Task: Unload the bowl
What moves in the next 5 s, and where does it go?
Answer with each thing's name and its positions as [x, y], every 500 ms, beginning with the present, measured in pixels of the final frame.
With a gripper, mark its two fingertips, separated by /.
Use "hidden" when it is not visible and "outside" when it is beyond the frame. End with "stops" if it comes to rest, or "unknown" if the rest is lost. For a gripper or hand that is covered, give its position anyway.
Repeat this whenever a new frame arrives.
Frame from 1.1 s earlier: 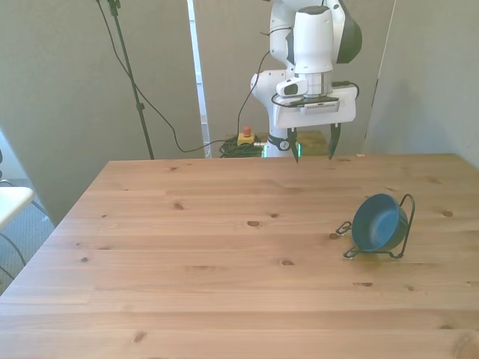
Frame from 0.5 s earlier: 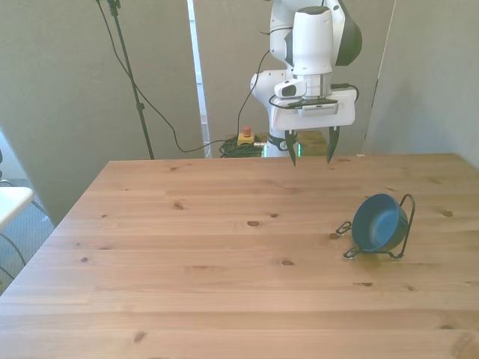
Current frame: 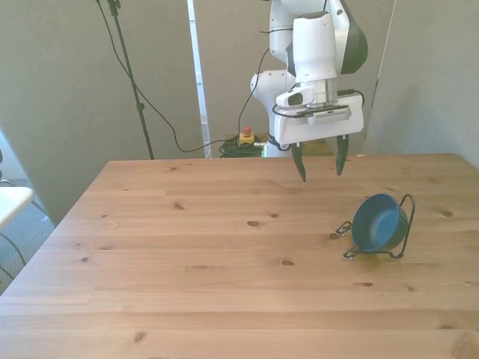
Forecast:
blue bowl: [379, 223] [379, 223] [379, 223] [379, 223] [379, 223] [379, 223] [379, 223] [380, 223] [379, 219] [371, 207] [363, 195]
gripper: [304, 177]/[336, 172] [329, 189]/[358, 177] [344, 205]/[369, 191] [357, 210]/[381, 195] [382, 218]/[400, 200] [369, 204]/[389, 187] [365, 203]/[382, 190] [369, 200]/[379, 192] [377, 204]/[377, 204] [383, 186]/[383, 186] [376, 171]/[376, 171]

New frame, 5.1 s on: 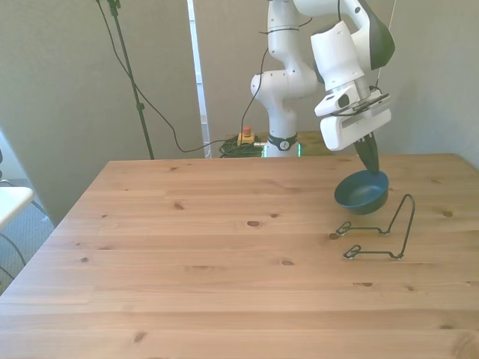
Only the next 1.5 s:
blue bowl: [362, 192] [341, 192] [329, 191] [332, 191]
gripper: [373, 171]/[373, 171] [355, 174]/[355, 174] [350, 179]/[350, 179] [345, 184]/[358, 177]

